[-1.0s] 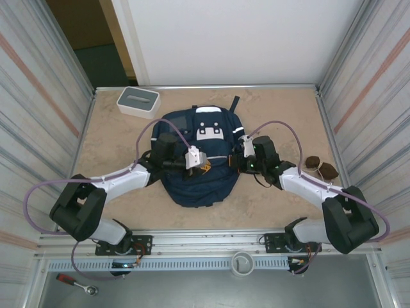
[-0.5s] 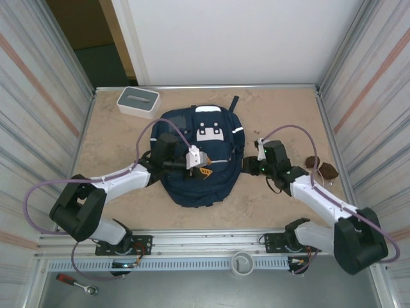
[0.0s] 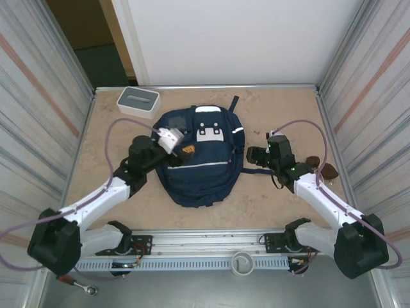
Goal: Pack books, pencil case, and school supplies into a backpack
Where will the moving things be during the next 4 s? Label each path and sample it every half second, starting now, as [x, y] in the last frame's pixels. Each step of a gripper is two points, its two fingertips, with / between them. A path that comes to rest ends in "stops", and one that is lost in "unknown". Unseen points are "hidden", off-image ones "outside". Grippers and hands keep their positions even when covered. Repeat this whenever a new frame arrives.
left gripper: [183, 137]/[194, 148] [120, 137]/[156, 139] [118, 141]/[153, 143] [117, 145]/[150, 148] stops
right gripper: [249, 158]/[265, 146] [269, 139]/[307, 144] [274, 145]/[311, 150] [279, 150]/[314, 157] [275, 142]/[309, 149] stops

